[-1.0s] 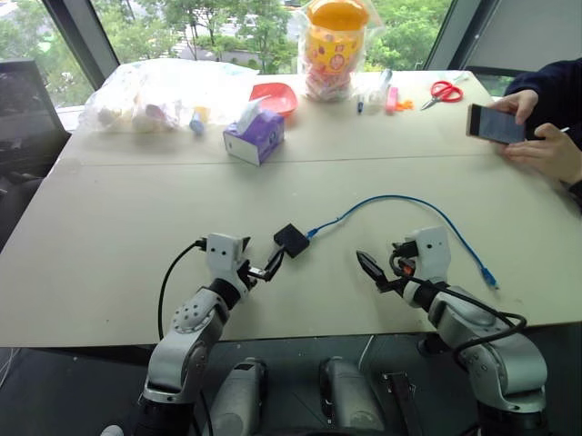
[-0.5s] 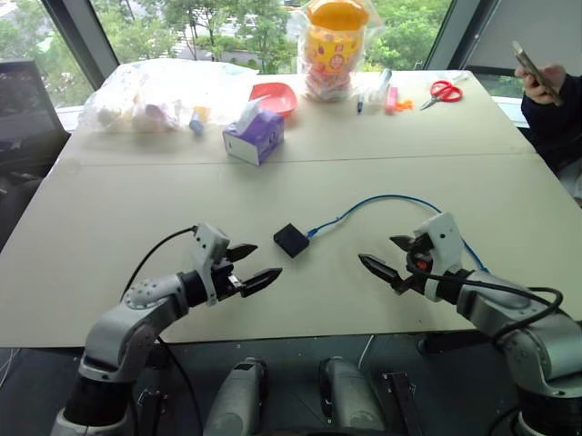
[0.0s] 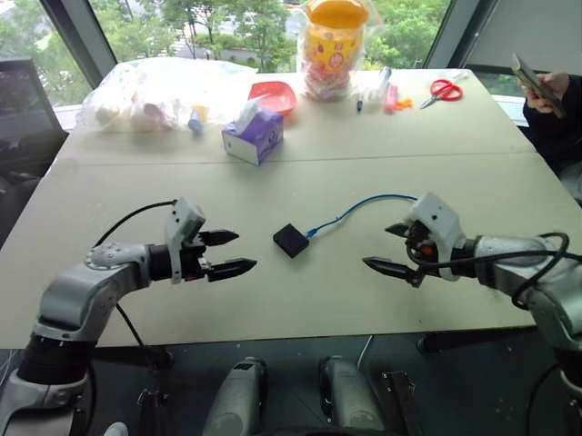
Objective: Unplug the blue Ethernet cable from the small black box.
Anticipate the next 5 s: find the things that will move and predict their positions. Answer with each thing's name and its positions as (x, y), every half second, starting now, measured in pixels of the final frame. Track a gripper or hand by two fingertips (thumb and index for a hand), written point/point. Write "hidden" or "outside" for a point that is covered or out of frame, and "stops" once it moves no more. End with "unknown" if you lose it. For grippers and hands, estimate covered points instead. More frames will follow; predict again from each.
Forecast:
small black box: (291, 241) (291, 241) (287, 240) (278, 223) (291, 200) (283, 198) (275, 196) (273, 200) (276, 205) (278, 208) (280, 213)
blue Ethernet cable: (413, 200) (413, 200) (409, 200) (407, 202) (421, 201) (414, 206) (407, 206) (405, 208) (406, 211) (407, 213) (410, 217)
smartphone: (538, 85) (530, 92) (526, 91) (514, 94) (520, 96) (524, 99) stops
left gripper: (240, 236)/(258, 262) (231, 223)/(247, 250) (222, 226)/(241, 253) (226, 216)/(245, 241) (253, 189)/(271, 208) (276, 187)/(283, 201) (274, 187)/(278, 198) (272, 190)/(275, 202) (275, 195)/(277, 208) (276, 198)/(278, 211) (279, 202)/(279, 215)
right gripper: (385, 229)/(362, 259) (324, 209)/(322, 248) (307, 223)/(313, 252) (302, 224)/(305, 230) (314, 200)/(315, 204) (308, 197)/(309, 203) (312, 187)/(306, 205) (316, 195)/(306, 221) (306, 201)/(298, 224) (299, 209)/(295, 225) (301, 217)/(296, 226)
human hand on the left: (541, 77)/(519, 82) (531, 82)/(513, 88) (526, 80)/(510, 87) (514, 88)/(502, 98) (520, 88)/(507, 100) (525, 91)/(510, 102) (527, 92)/(512, 104) (527, 91)/(512, 104) (529, 92)/(510, 99) (529, 89)/(510, 97) (526, 91)/(512, 103)

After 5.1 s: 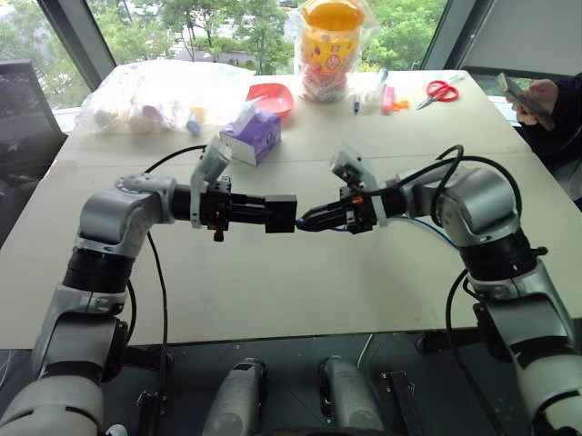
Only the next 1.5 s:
small black box: (281, 213) (280, 223) (270, 227) (290, 212)
blue Ethernet cable: (410, 218) (411, 221) (435, 218) (442, 203)
left gripper: (279, 203)/(279, 216) (279, 213)/(278, 226) (269, 217)/(269, 230) (288, 205)/(293, 216)
right gripper: (301, 218)/(296, 226) (300, 226)/(296, 235) (339, 213)/(333, 221) (368, 154)/(348, 174)

